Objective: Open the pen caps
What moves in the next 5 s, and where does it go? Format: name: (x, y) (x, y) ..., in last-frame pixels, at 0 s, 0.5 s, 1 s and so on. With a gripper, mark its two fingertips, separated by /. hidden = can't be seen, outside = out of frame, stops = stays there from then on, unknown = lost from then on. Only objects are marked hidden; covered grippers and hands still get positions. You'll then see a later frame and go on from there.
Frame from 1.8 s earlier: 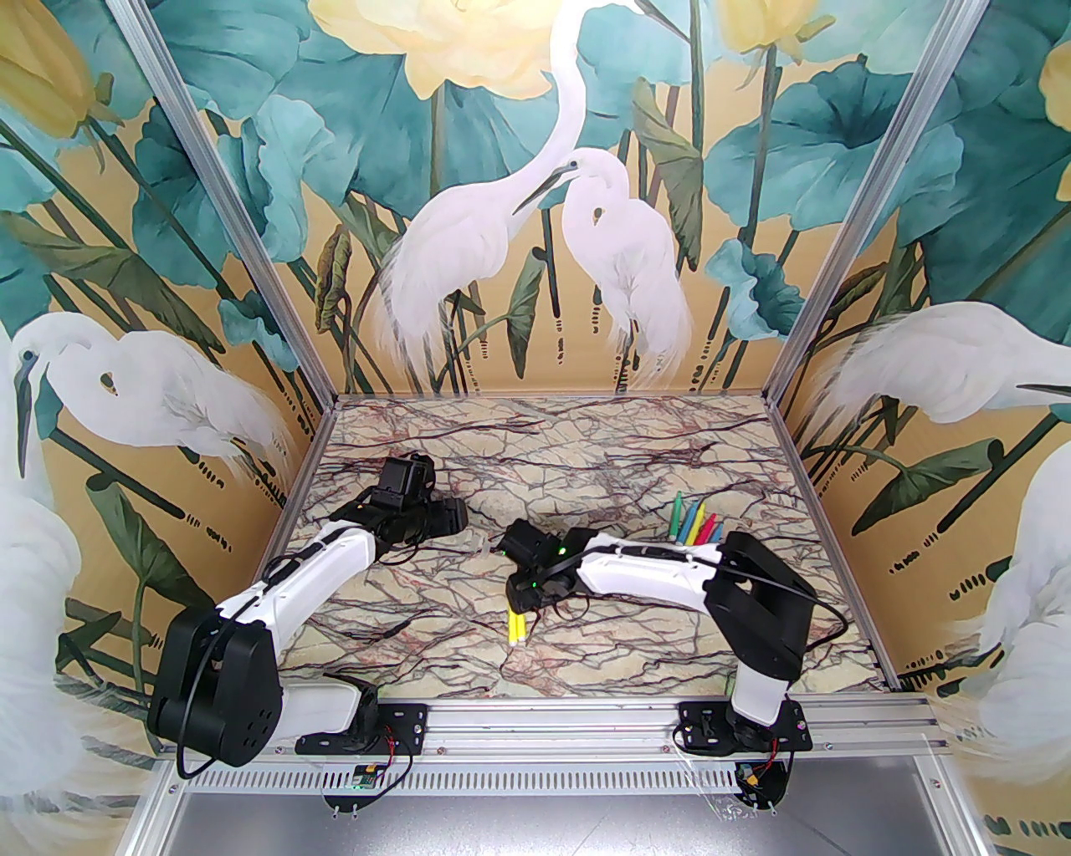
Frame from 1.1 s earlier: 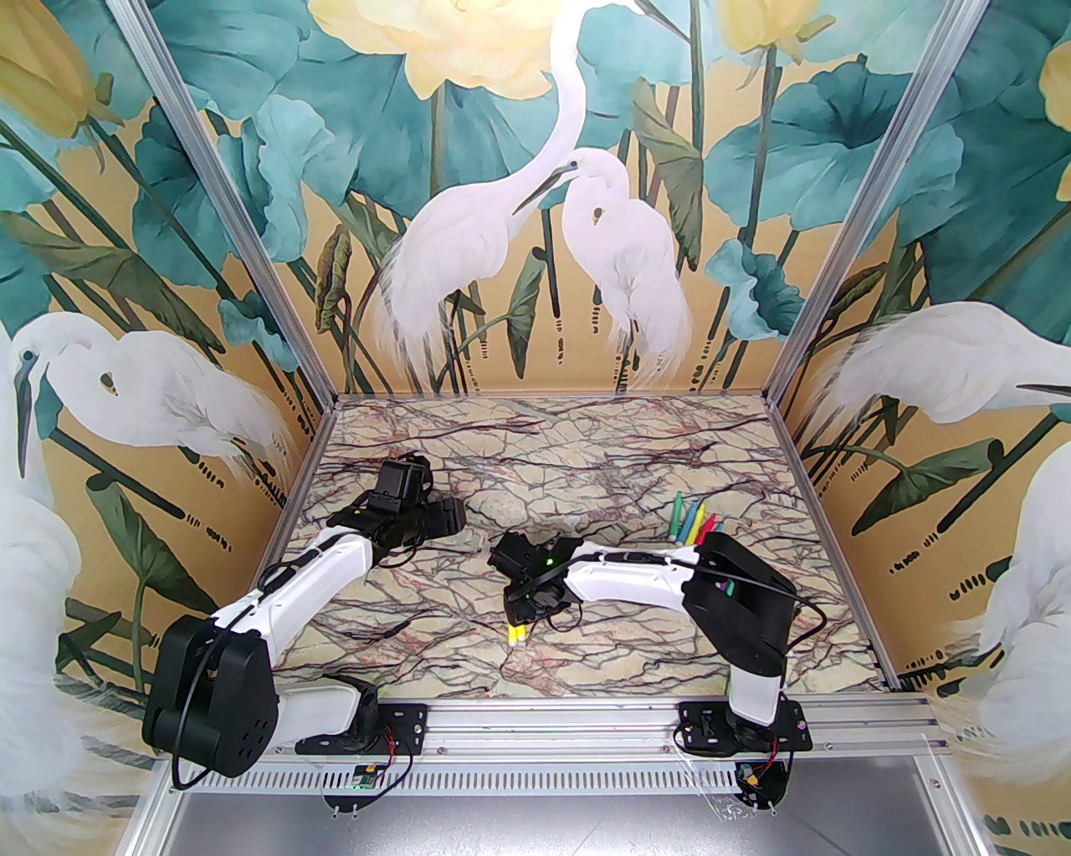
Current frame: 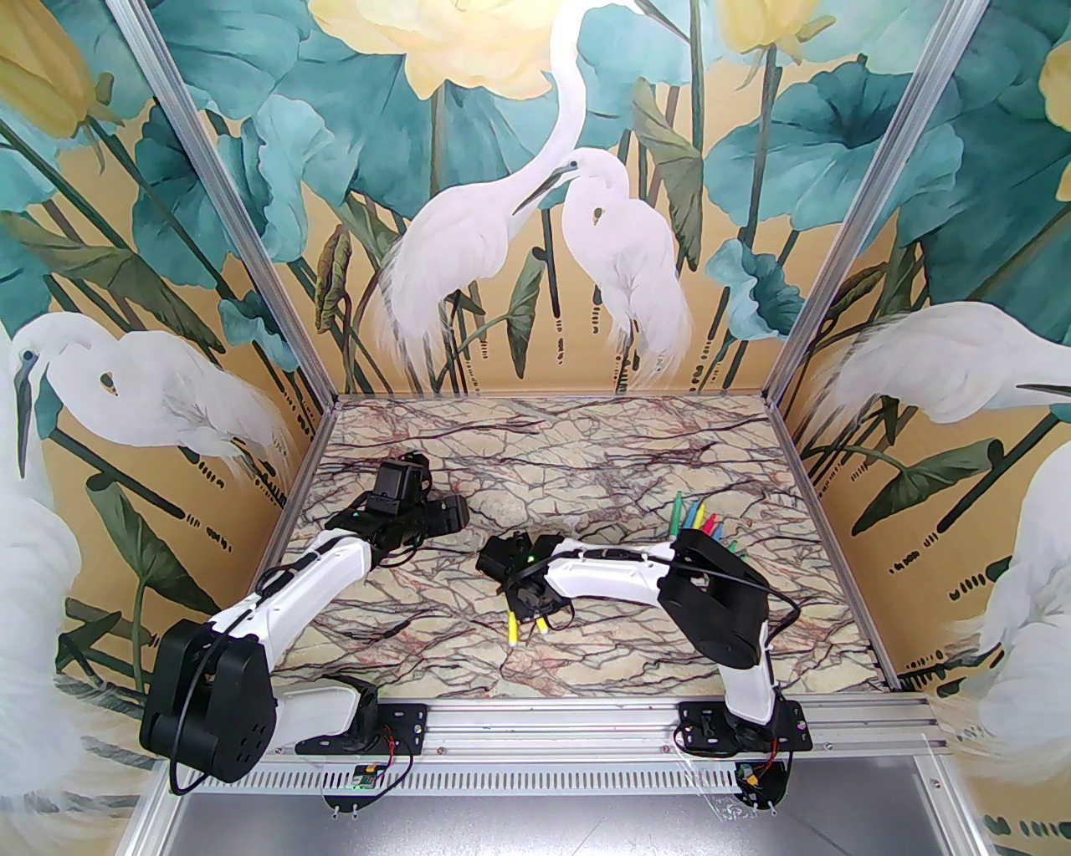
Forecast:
yellow highlighter pen: (535, 604) (545, 590) (551, 572) (544, 557) (535, 550) stops
clear pen cap: hidden hidden (546, 535) (537, 526) (527, 518) stops
left gripper: (465, 500)/(469, 522) (474, 501)/(477, 523) (492, 500)/(493, 522) (513, 499)/(513, 520) (526, 498)/(526, 518) (528, 499)/(528, 519) (527, 500)/(527, 520) (528, 501)/(527, 518) stops
right gripper: (532, 617)/(542, 614) (542, 605)/(552, 603) (548, 585)/(558, 583) (541, 569)/(551, 567) (532, 562)/(543, 559) stops

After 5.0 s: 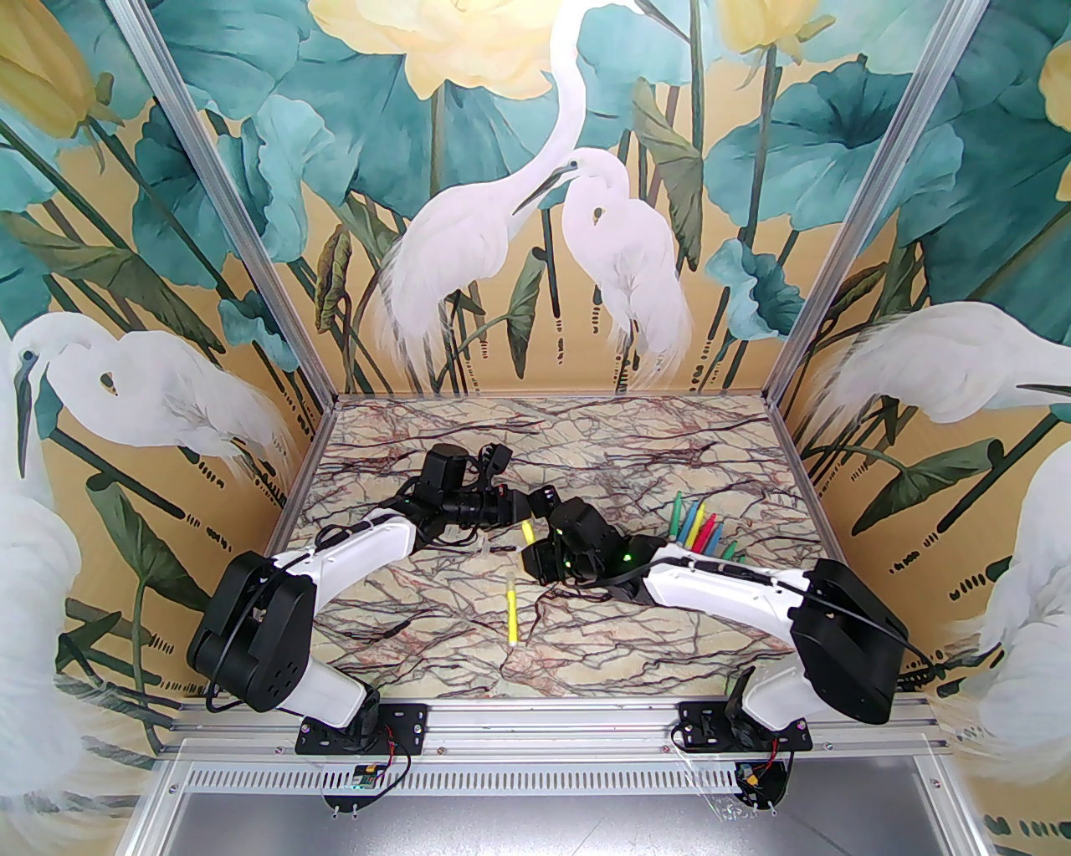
yellow highlighter pen: (534, 548) (538, 551) (554, 551) (579, 549) (604, 547) (638, 537) (646, 527) (651, 520) (656, 517) stops
clear pen cap: (524, 515) (524, 517) (523, 512) (522, 502) (520, 492) (519, 517) hidden hidden hidden hidden hidden
left gripper: (532, 505)/(532, 512) (533, 507)/(533, 514) (532, 503)/(531, 510) (529, 495)/(528, 502) (525, 487)/(524, 493) (522, 510)/(517, 515) (517, 522)/(512, 527) (515, 526)/(510, 531) (514, 530)/(509, 535) stops
right gripper: (529, 562)/(541, 558) (533, 564)/(544, 560) (548, 565)/(560, 560) (573, 564)/(585, 561) (597, 563)/(609, 562) (631, 547)/(641, 545) (641, 535)/(651, 535) (645, 529)/(655, 529) (650, 524)/(660, 524) stops

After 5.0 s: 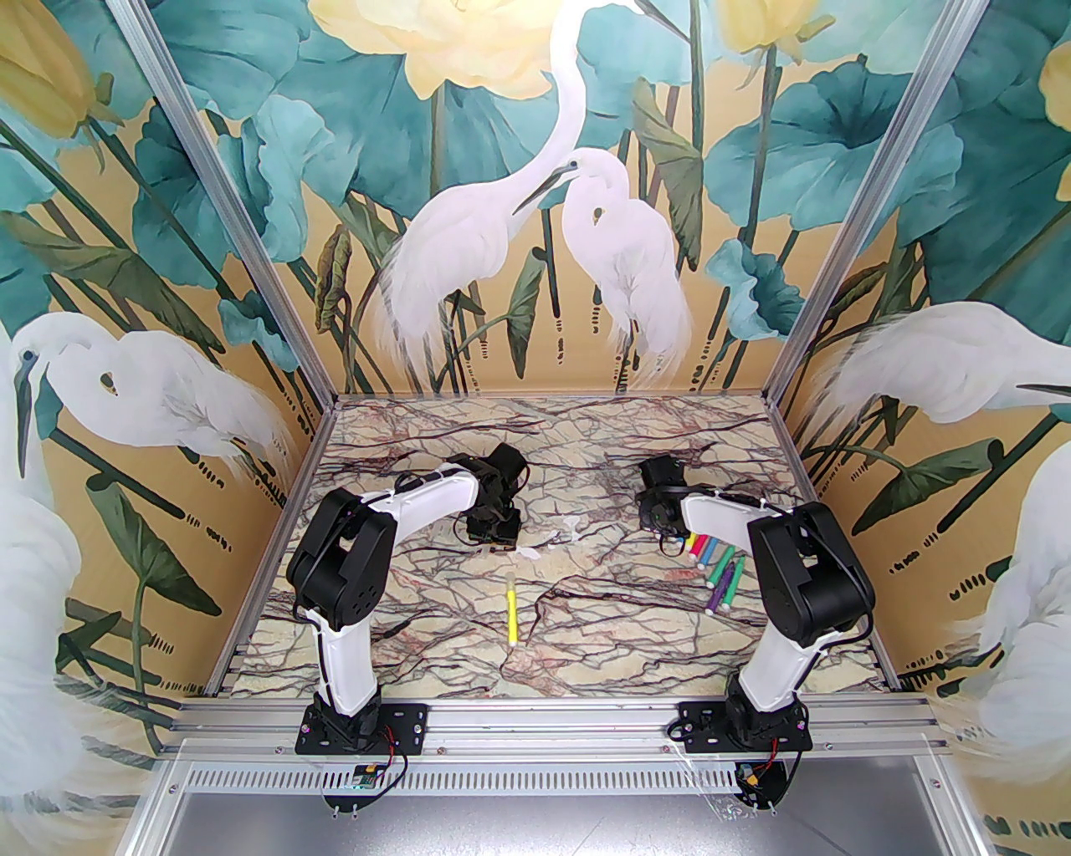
left gripper: (514, 538)/(509, 543) (510, 543)/(505, 548) (507, 548)/(502, 553) (507, 548)/(502, 554) (511, 545)/(500, 556) (516, 538)/(506, 552) (518, 526)/(511, 545) (490, 509)/(489, 530) (470, 506)/(472, 529) (458, 506)/(462, 529) (455, 506)/(460, 530)
right gripper: (656, 523)/(666, 523) (656, 523)/(666, 523) (656, 523)/(666, 523) (656, 523)/(666, 523) (652, 523)/(669, 523) (647, 520)/(667, 520) (632, 523)/(652, 522) (592, 561)/(612, 560) (538, 601)/(558, 599) (505, 625)/(525, 623) (502, 629)/(521, 627)

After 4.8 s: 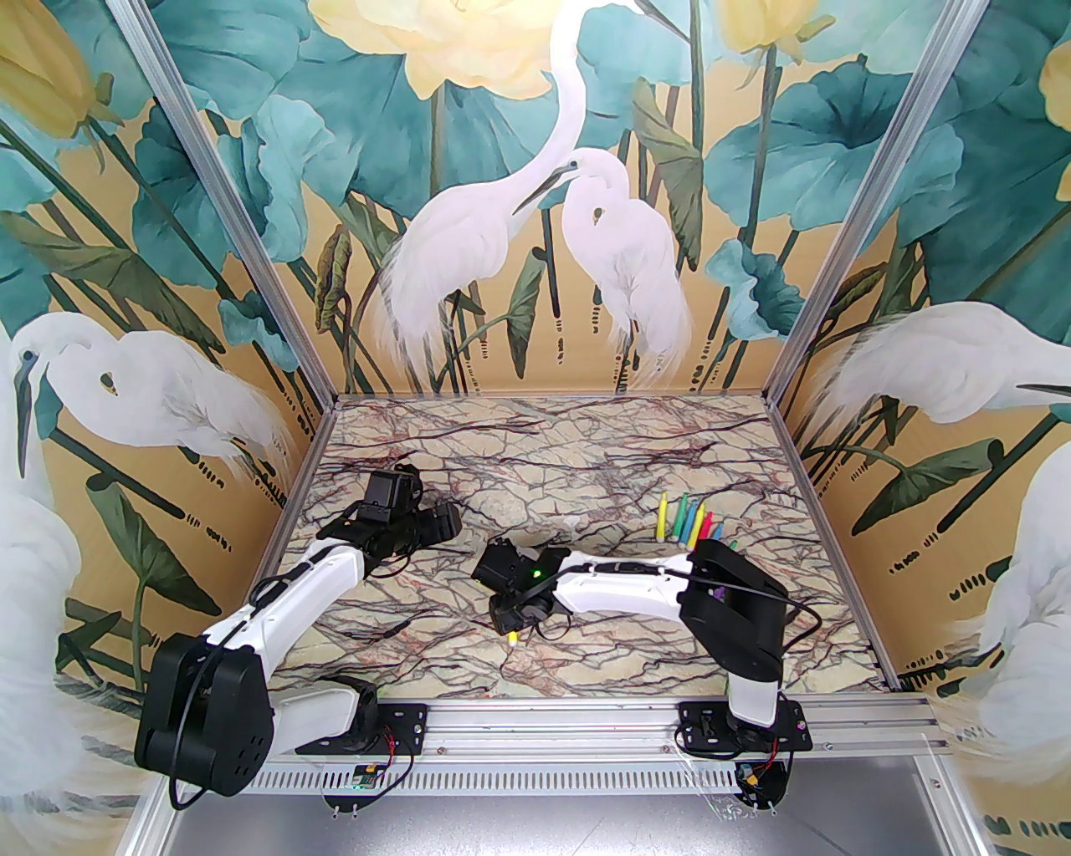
yellow highlighter pen: (512, 614) (512, 614) (512, 614) (512, 613) (521, 609) (537, 592) (536, 577) (534, 570) (535, 563) (538, 558) (539, 554)
clear pen cap: hidden hidden hidden hidden hidden (527, 555) (523, 548) (521, 539) (522, 532) (524, 526) (525, 523)
left gripper: (455, 507)/(460, 530) (455, 506)/(460, 529) (456, 505)/(461, 528) (458, 505)/(463, 528) (462, 506)/(466, 529) (478, 508)/(482, 530) (508, 503)/(509, 524) (526, 501)/(526, 521) stops
right gripper: (500, 629)/(520, 627) (504, 630)/(521, 627) (507, 629)/(521, 626) (510, 626)/(520, 623) (520, 622)/(530, 619) (534, 607)/(545, 602) (534, 591)/(545, 587) (532, 583)/(543, 578) (532, 577)/(544, 572) (534, 572)/(546, 567) (535, 568)/(547, 563)

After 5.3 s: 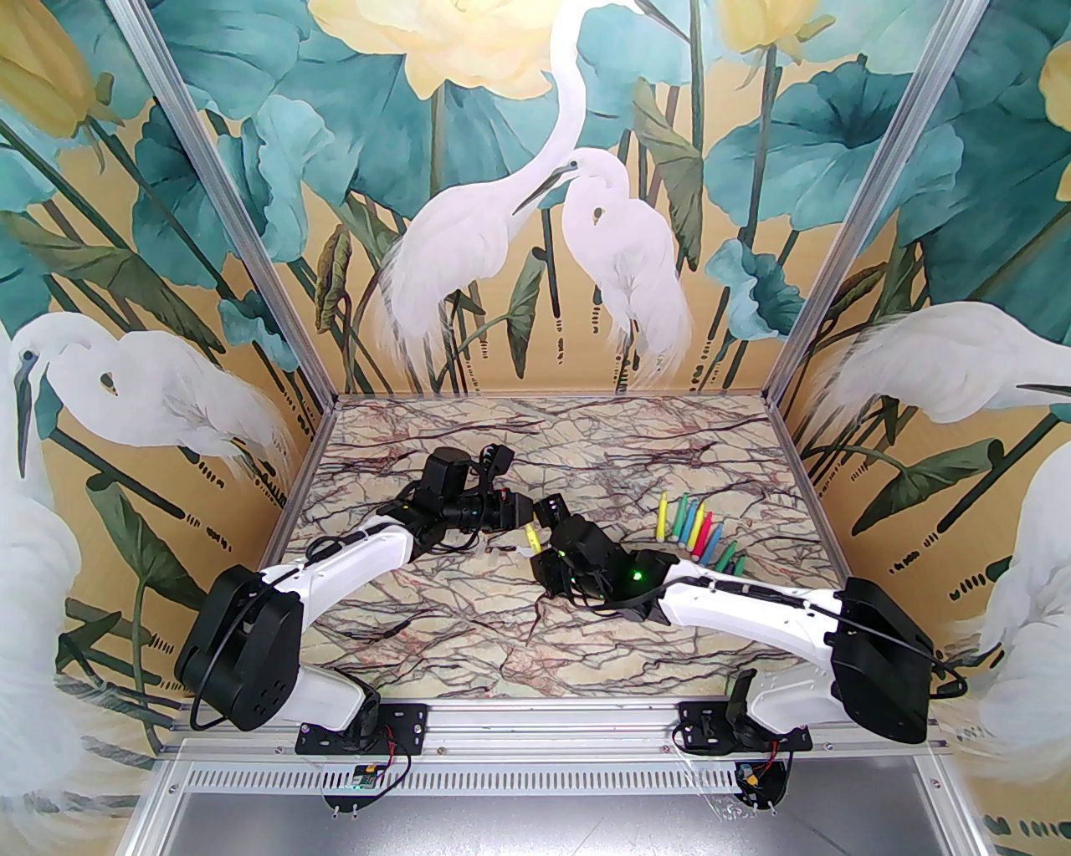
yellow highlighter pen: (539, 553) (542, 550) (544, 550) (546, 550) (552, 557) (563, 569) (573, 581) (582, 582) (601, 562) (613, 542) (619, 530)
left gripper: (534, 500)/(534, 520) (537, 503)/(537, 515) (539, 505)/(539, 512) (542, 505)/(542, 512) (547, 510)/(547, 517) (540, 502)/(540, 509) (533, 495)/(533, 501) (527, 493)/(527, 500) (527, 513)/(525, 520) (527, 537)/(524, 543) (520, 548)/(515, 553)
right gripper: (535, 568)/(547, 563) (535, 563)/(547, 560) (537, 563)/(549, 560) (539, 563)/(551, 560) (547, 570)/(559, 565) (558, 582)/(570, 577) (569, 593)/(581, 588) (577, 595)/(589, 590) (594, 575)/(606, 572) (606, 555)/(616, 553) (614, 540)/(624, 538)

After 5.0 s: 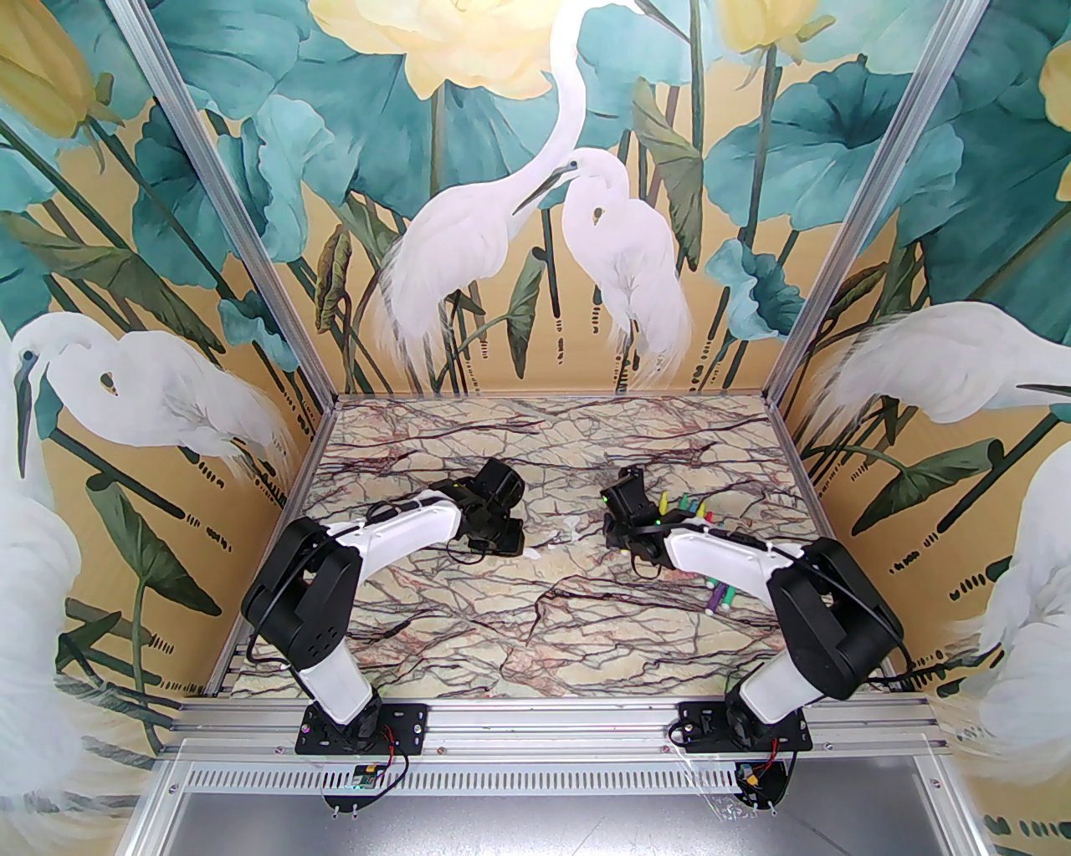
yellow highlighter pen: (619, 530) (626, 523) (637, 520) stops
left gripper: (520, 548)/(515, 553) (515, 552)/(510, 557) (515, 553)/(510, 558) (515, 555)/(510, 560) (515, 555)/(510, 560) (515, 555)/(510, 560) (520, 550)/(509, 563) (520, 548)/(510, 563) (492, 530)/(486, 549) (464, 511)/(461, 535) (442, 497)/(442, 523)
right gripper: (614, 540)/(624, 538) (621, 532)/(631, 532) (632, 527)/(642, 527) (638, 525)/(648, 525) (639, 525)/(649, 525) (639, 525)/(649, 525) (634, 525)/(653, 525) (633, 515)/(653, 515) (643, 511)/(663, 511) (653, 507)/(673, 508) (661, 503)/(681, 505)

